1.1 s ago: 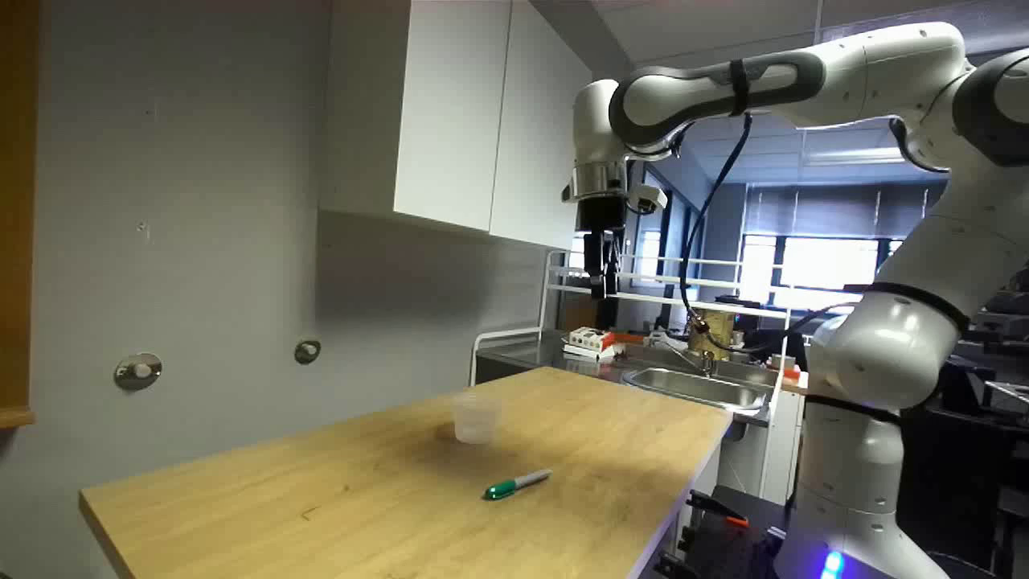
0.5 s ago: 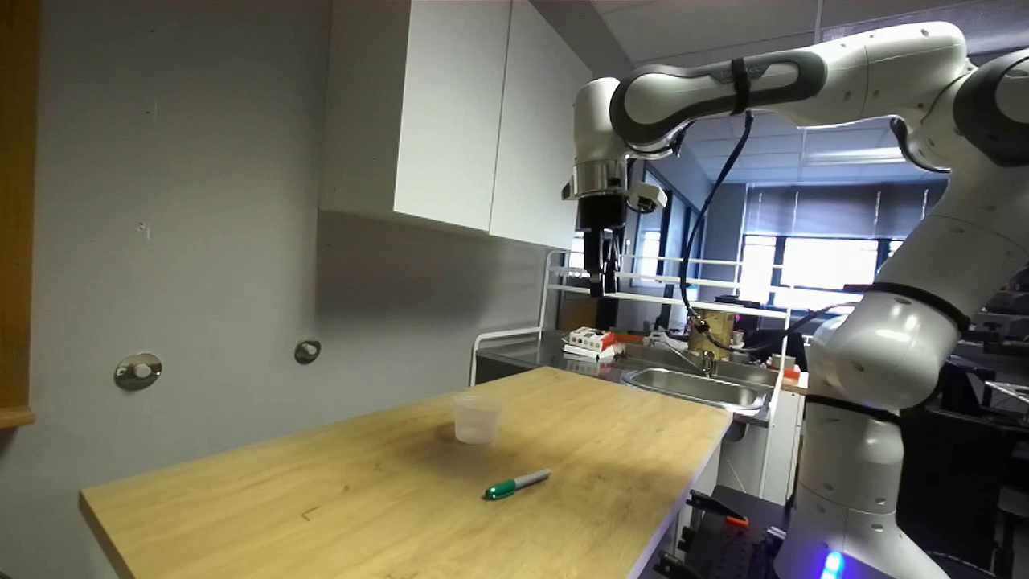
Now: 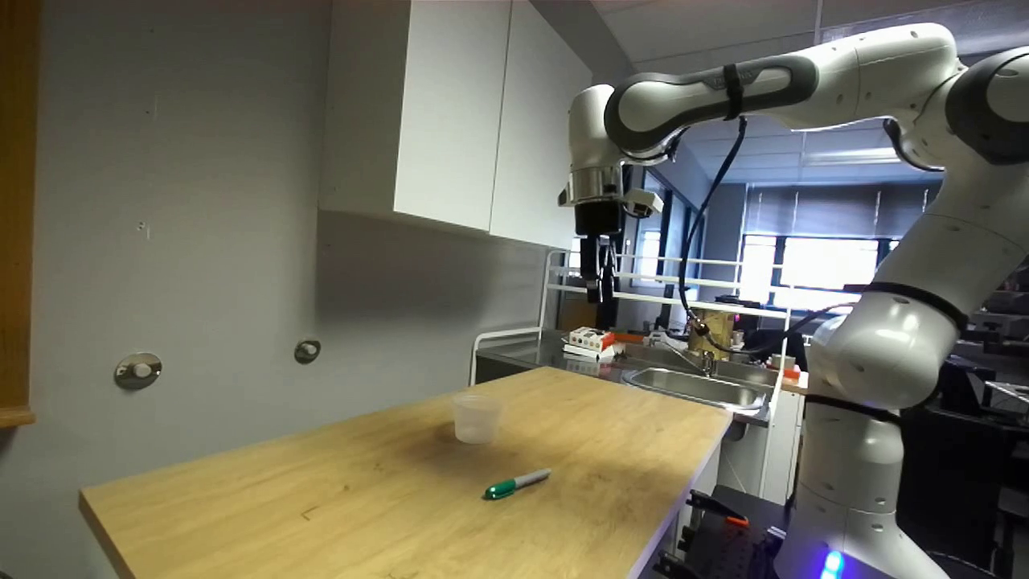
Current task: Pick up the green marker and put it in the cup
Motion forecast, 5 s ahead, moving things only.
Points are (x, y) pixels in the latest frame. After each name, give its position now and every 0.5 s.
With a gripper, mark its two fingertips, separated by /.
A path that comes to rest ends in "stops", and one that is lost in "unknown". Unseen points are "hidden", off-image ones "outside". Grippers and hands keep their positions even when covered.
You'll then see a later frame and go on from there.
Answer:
green marker: (516, 484) (516, 484) (516, 484) (516, 484) (516, 484) (516, 484) (516, 484) (515, 483) (509, 475) (503, 464) (507, 405)
gripper: (606, 297)/(594, 303) (589, 318)/(579, 327) (569, 345)/(569, 356) (542, 370)/(553, 382) (524, 405)/(544, 414) (518, 444)/(539, 454) (516, 465)/(540, 476) (515, 470)/(535, 480) (512, 468)/(517, 471) (511, 460)/(515, 462) (513, 415)/(515, 418)

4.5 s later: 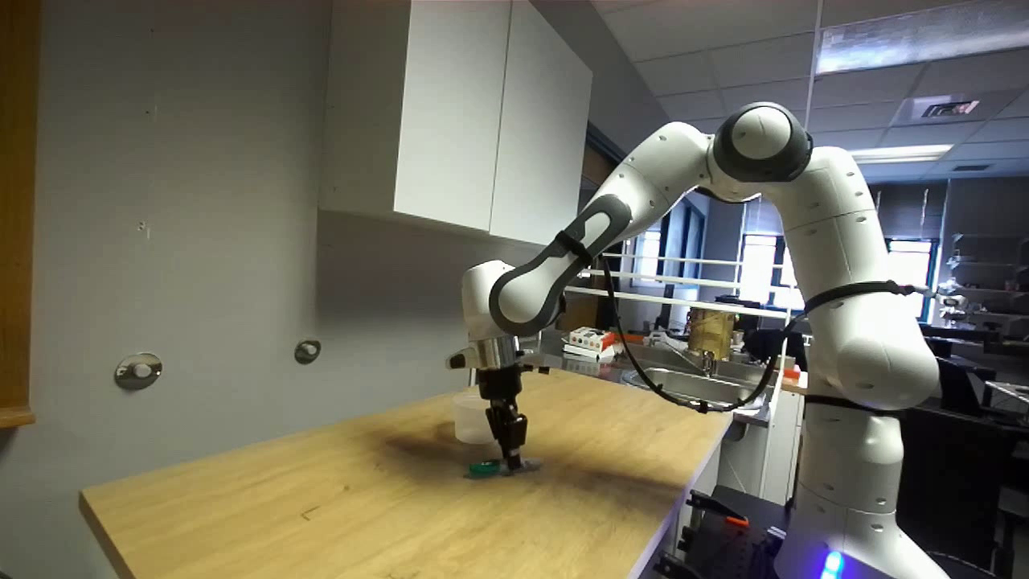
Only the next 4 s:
green marker: (503, 468) (506, 409) (510, 351) (489, 318) (454, 320) (443, 344) (450, 362) (461, 385) (468, 394)
gripper: (511, 461)/(515, 464) (512, 418)/(514, 421) (514, 353)/(514, 356) (498, 313)/(493, 315) (458, 322)/(453, 323) (449, 345)/(443, 346) (454, 360)/(448, 361) (466, 388)/(460, 389) (482, 389)/(466, 391)

